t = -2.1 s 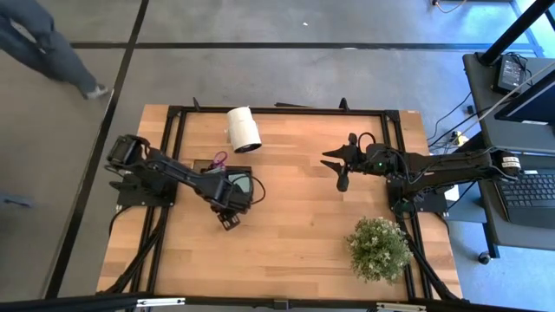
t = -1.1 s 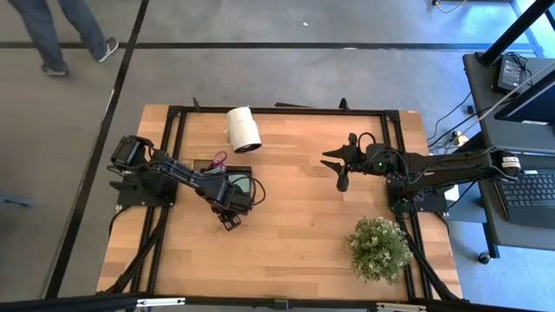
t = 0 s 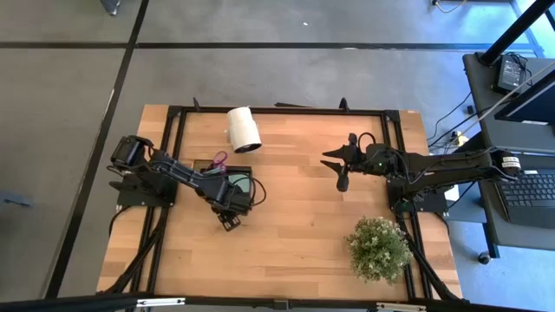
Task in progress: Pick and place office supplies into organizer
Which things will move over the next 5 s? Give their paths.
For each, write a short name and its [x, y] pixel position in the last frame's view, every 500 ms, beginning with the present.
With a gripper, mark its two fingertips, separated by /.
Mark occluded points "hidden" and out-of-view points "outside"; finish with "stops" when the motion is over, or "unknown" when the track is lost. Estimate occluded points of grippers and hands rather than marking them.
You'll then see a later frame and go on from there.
robot's left gripper: [223, 206]/[227, 213] [224, 206]/[228, 212] [224, 206]/[228, 212] [225, 207]/[227, 211] [225, 208]/[227, 211] [226, 204]/[227, 207] [215, 189]/[217, 192] [213, 185]/[216, 188] [213, 185]/[215, 189] [215, 185]/[218, 190] [219, 167]/[221, 170]

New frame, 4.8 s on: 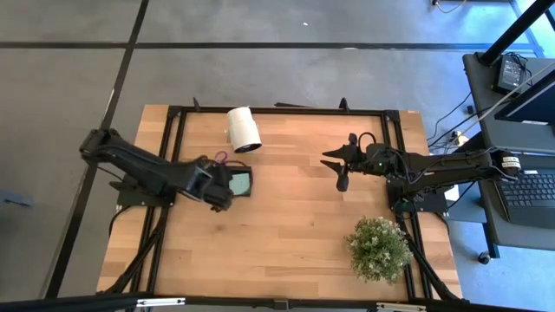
robot's left gripper: [220, 179]/[222, 183] [217, 152]/[220, 156] [211, 149]/[212, 152] [211, 158]/[212, 161] [202, 147]/[204, 150] [206, 141]/[208, 144] [203, 133]/[205, 136] stops
robot's right gripper: [320, 161]/[322, 154] [323, 152]/[325, 146] [341, 146]/[343, 140] [343, 151]/[346, 144] [344, 149]/[346, 143] [344, 148]/[347, 142] [353, 142]/[356, 136] [363, 143]/[365, 137] [354, 149]/[357, 144] stops

